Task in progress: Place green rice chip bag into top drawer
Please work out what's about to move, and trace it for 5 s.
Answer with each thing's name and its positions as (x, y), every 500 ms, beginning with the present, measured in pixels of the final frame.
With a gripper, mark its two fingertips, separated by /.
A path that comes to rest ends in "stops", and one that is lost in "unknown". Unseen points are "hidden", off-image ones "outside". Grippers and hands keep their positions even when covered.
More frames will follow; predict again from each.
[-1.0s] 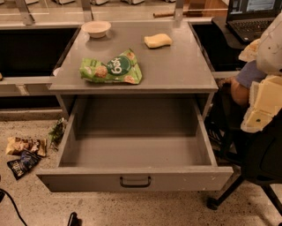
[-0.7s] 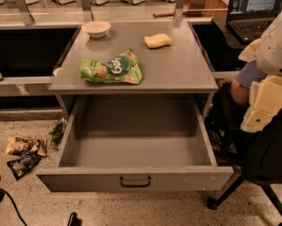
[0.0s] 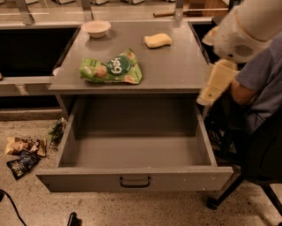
robot gripper: (202, 103)/(203, 41) (181, 95)/(185, 37) (173, 92)/(178, 34) (151, 83)/(156, 31) (133, 80)/(139, 30) (125, 79)/(132, 33) (115, 81)/(123, 37) (109, 82)/(116, 42) (103, 83)/(108, 49) (104, 75)/(105, 59) (109, 68)/(110, 57)

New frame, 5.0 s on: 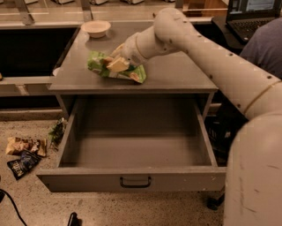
green rice chip bag: (117, 67) (119, 67) (121, 67) (121, 71) (119, 91) (119, 109) (122, 117) (128, 130) (135, 138) (138, 140) (140, 144)
robot gripper: (109, 68)/(110, 57) (111, 67)/(112, 56) (113, 66)/(115, 55) (113, 70)/(115, 57) (110, 89)/(112, 76) (110, 107)/(112, 95) (113, 115)/(115, 103) (120, 127)/(123, 117) (127, 134)/(130, 125) (130, 136)/(134, 125) (131, 139)/(140, 121)

